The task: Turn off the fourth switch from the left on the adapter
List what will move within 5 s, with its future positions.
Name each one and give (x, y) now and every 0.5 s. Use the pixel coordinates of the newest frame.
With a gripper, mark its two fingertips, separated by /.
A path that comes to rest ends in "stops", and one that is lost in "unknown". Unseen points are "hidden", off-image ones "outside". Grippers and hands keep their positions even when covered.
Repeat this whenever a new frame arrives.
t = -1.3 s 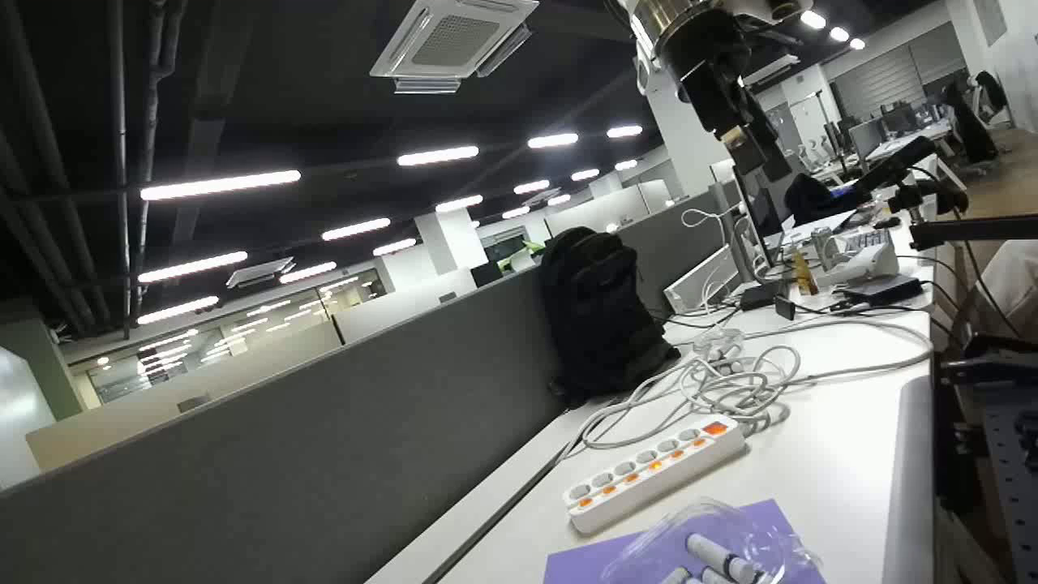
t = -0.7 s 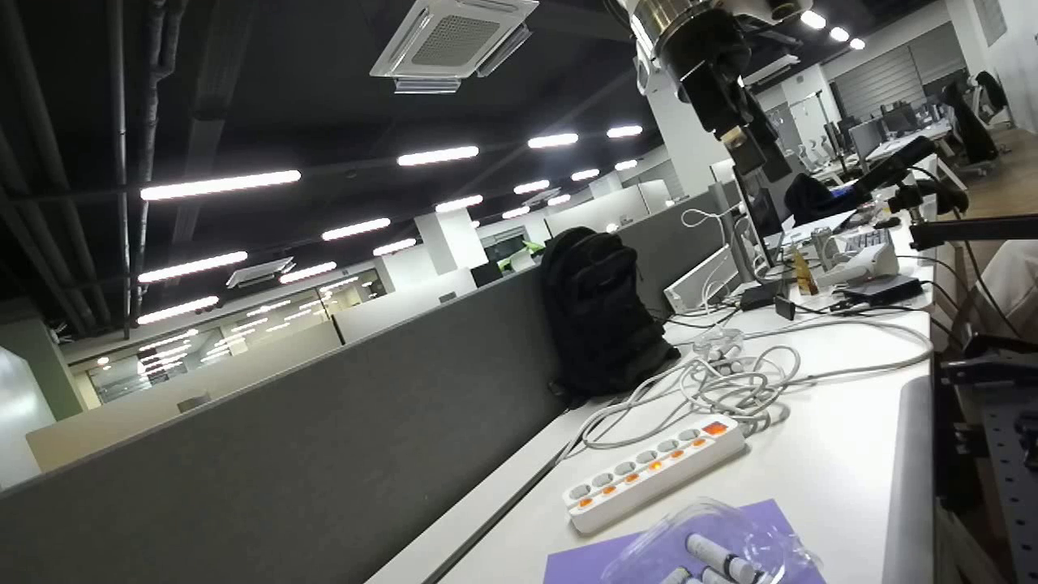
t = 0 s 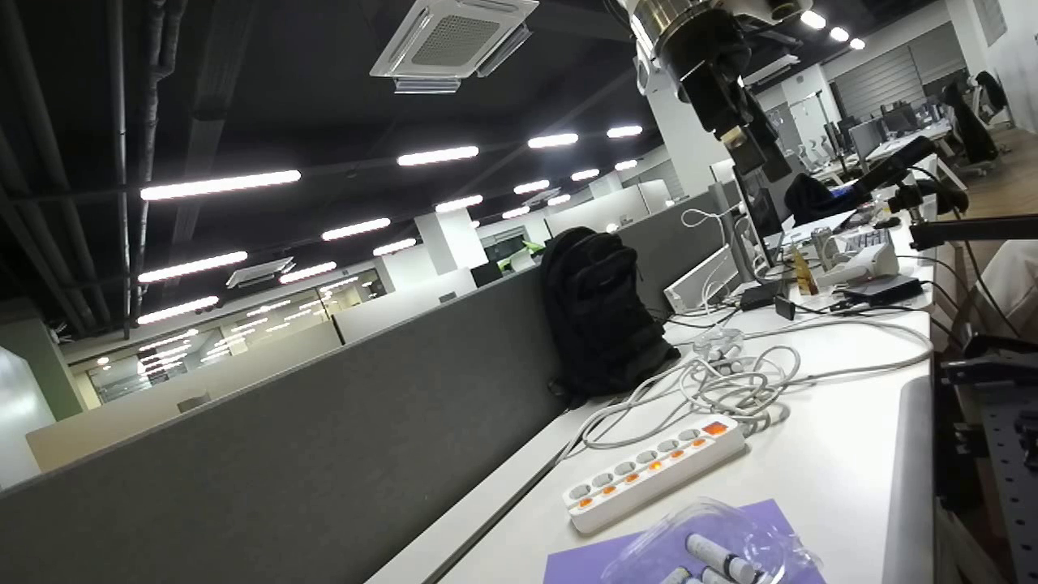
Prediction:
gripper: (776, 179)/(753, 171) (776, 179)/(753, 171) (776, 179)/(753, 171) (720, 207)/(690, 208) (658, 261)/(627, 271) (640, 303)/(612, 317) (640, 350)/(627, 357) (647, 382)/(647, 382) (653, 388)/(653, 388) (661, 407)/(661, 407) (659, 439)/(659, 439)

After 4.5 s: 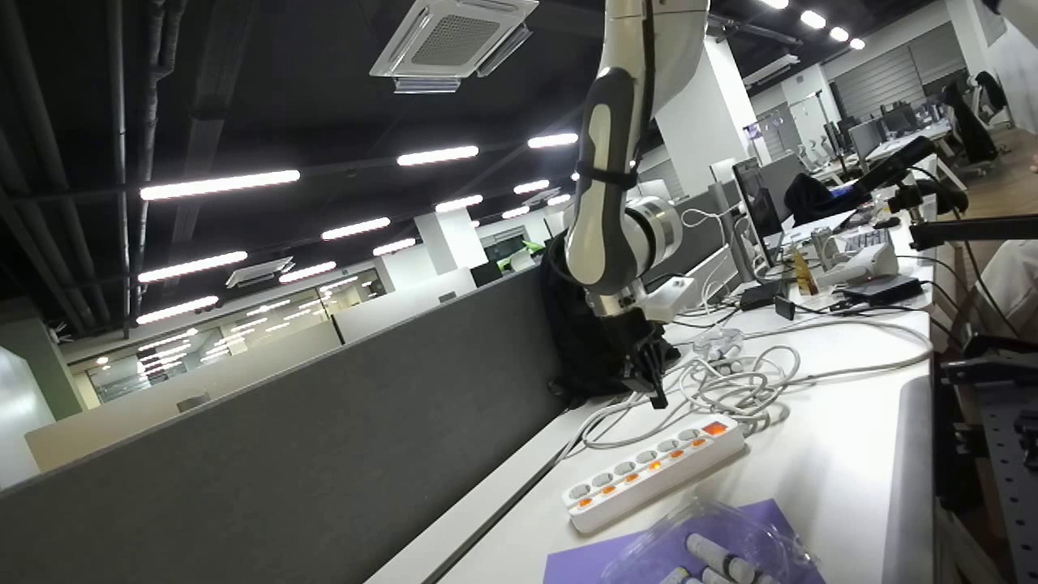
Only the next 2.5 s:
gripper: (660, 404)/(660, 404) (661, 438)/(661, 438) (651, 450)/(651, 450) (652, 458)/(652, 458) stops

